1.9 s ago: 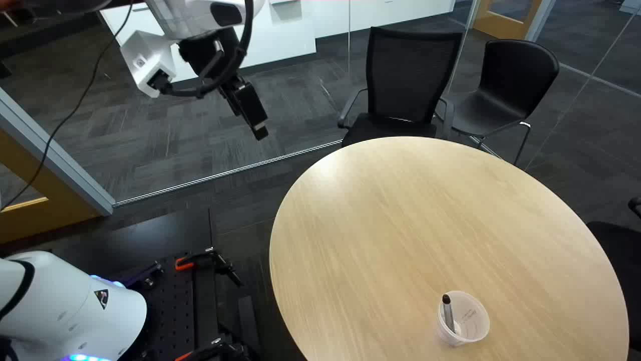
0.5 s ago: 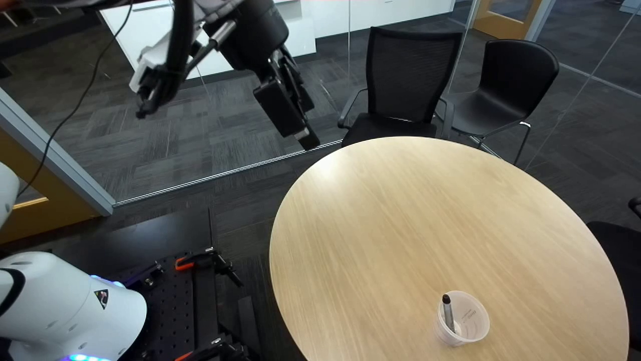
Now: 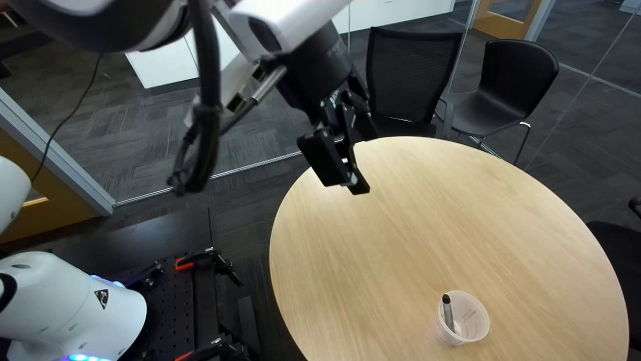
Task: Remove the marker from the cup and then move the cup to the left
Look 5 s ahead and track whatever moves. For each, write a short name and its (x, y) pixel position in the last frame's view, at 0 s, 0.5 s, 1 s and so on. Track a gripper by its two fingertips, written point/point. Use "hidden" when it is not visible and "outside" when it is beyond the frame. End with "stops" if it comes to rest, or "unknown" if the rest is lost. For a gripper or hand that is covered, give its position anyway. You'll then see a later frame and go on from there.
gripper: (365, 188)/(373, 139) (406, 244)/(421, 192) (414, 276)/(431, 228) (403, 297)/(420, 254) (401, 298)/(419, 256) (417, 305)/(437, 266) (438, 318)/(459, 281) (439, 321)/(460, 287) (445, 319)/(461, 292) (451, 315)/(464, 292) (450, 310)/(462, 288)

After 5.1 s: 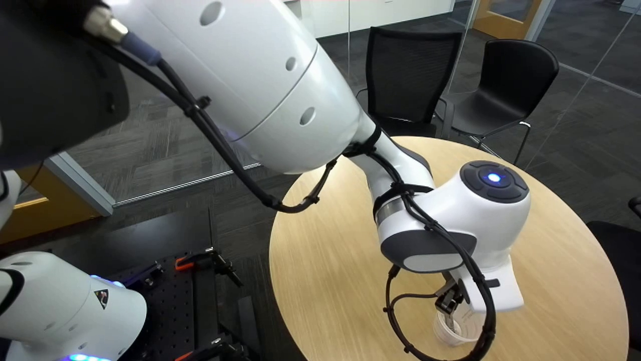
black and gray marker: (449, 315) (452, 315) (453, 315) (456, 312) (454, 299) (451, 280) (453, 258) (444, 245) (431, 254) (427, 261) (418, 255)
gripper: (450, 310)/(462, 289) (454, 306)/(457, 300) (454, 306)/(458, 300) (459, 302)/(463, 296) (454, 283)/(458, 277) (443, 258)/(445, 251) (442, 236)/(442, 229) (429, 223)/(428, 217) (418, 236)/(417, 230) (422, 251)/(421, 245) (429, 267)/(426, 242)

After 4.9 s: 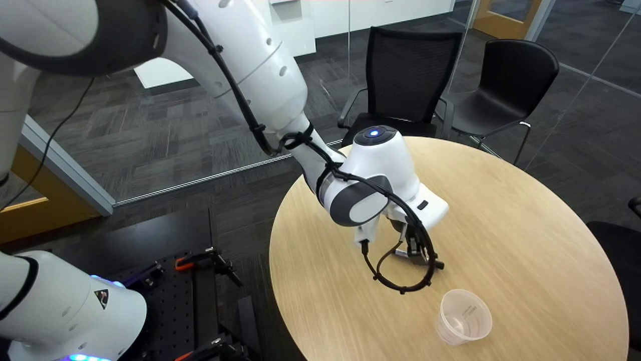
black and gray marker: (419, 259) (417, 244) (426, 239) hidden hidden hidden hidden (396, 178) hidden hidden (356, 148)
clear plastic cup: (463, 318) (463, 318) (463, 318) (463, 318) (463, 318) (463, 318) (463, 318) (463, 318) (467, 319) (473, 307) (469, 274)
gripper: (424, 262)/(422, 242) (450, 290)/(450, 253) (448, 303)/(449, 262) (450, 307)/(444, 265) (453, 309)/(441, 268) (458, 314)/(441, 273) (464, 316)/(445, 276) (460, 313)/(449, 289) (458, 304)/(457, 302) (465, 297)/(464, 295) (460, 259)/(459, 257)

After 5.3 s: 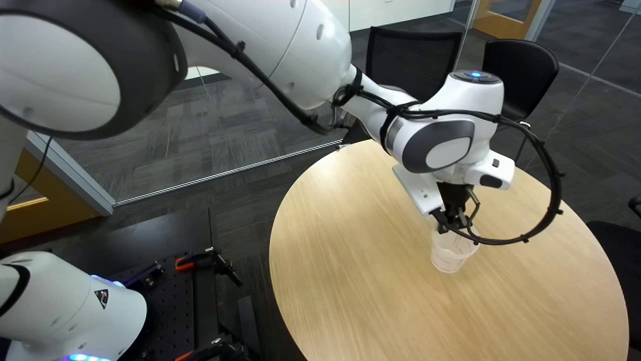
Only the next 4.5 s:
clear plastic cup: (454, 248) (428, 224) (409, 214) (402, 221) (401, 230) stops
gripper: (444, 232)/(443, 231) (418, 210)/(417, 209) (398, 202)/(397, 201) (392, 209)/(391, 208) (397, 218)/(386, 209) (410, 212)/(386, 196) (412, 197)/(388, 182) (406, 177)/(384, 163) (401, 169)/(381, 155) (400, 170)/(380, 156)

